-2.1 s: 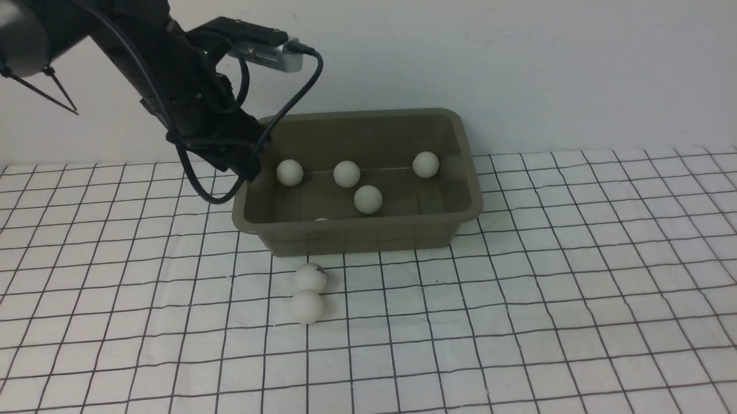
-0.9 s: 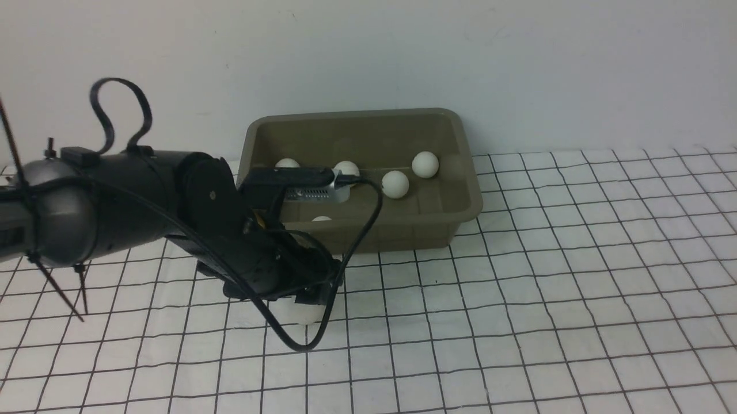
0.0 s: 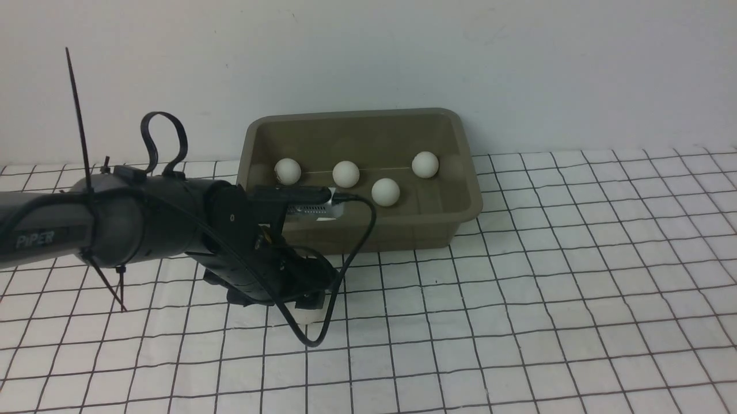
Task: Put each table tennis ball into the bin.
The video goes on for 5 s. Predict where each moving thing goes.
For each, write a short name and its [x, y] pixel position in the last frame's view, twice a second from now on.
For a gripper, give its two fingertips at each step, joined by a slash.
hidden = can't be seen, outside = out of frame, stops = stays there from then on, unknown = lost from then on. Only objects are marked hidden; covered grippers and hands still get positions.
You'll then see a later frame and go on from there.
white table tennis ball: hidden hidden hidden [317, 169] [334, 195] [393, 190] [419, 191] stops
robot's left gripper: [285, 298]/[324, 301] [285, 307]/[322, 309] [279, 314]/[309, 317] [301, 175]/[331, 180] [324, 166]/[358, 174] [283, 197]/[314, 210] [288, 274]/[321, 284] [282, 263]/[319, 270] [283, 267]/[320, 271] [289, 267]/[325, 271] [289, 265]/[327, 269]

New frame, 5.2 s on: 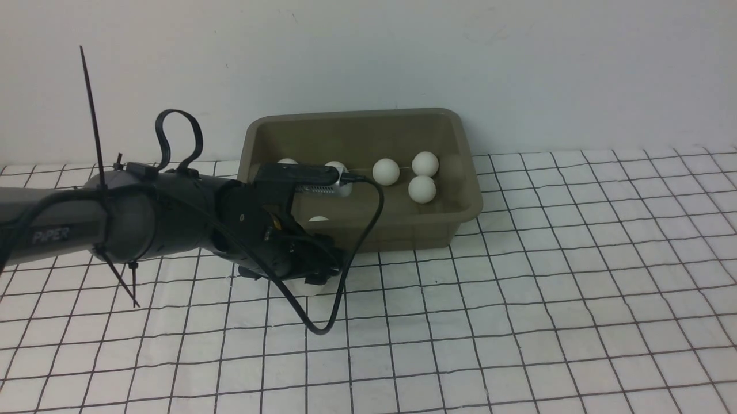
white table tennis ball: [310, 279] [307, 281] hidden hidden hidden hidden [360, 221] [400, 204] [398, 201] [381, 198] [371, 193]
robot's left gripper: [292, 266]/[330, 270] [303, 276]/[340, 281] [307, 288]/[333, 292] [283, 301]/[312, 308] [302, 191]/[334, 194] [324, 172]/[353, 176] [334, 165]/[364, 179] [331, 162]/[366, 178] [321, 173]/[321, 173] [271, 191]/[271, 191] [229, 184]/[229, 184]

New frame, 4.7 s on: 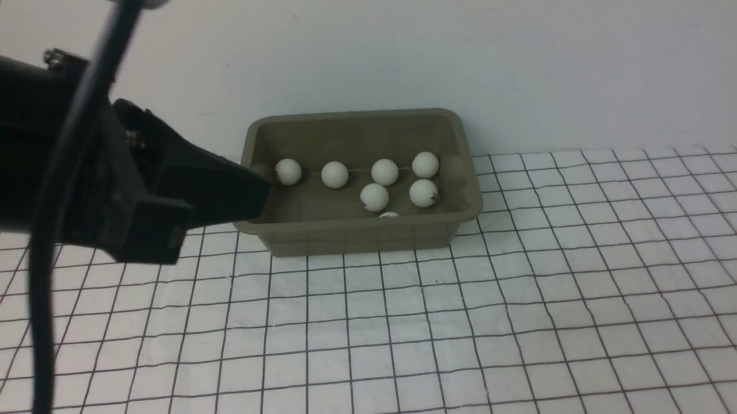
robot's left gripper: [259, 191]/[259, 191] [92, 174]/[92, 174] outside outside stops

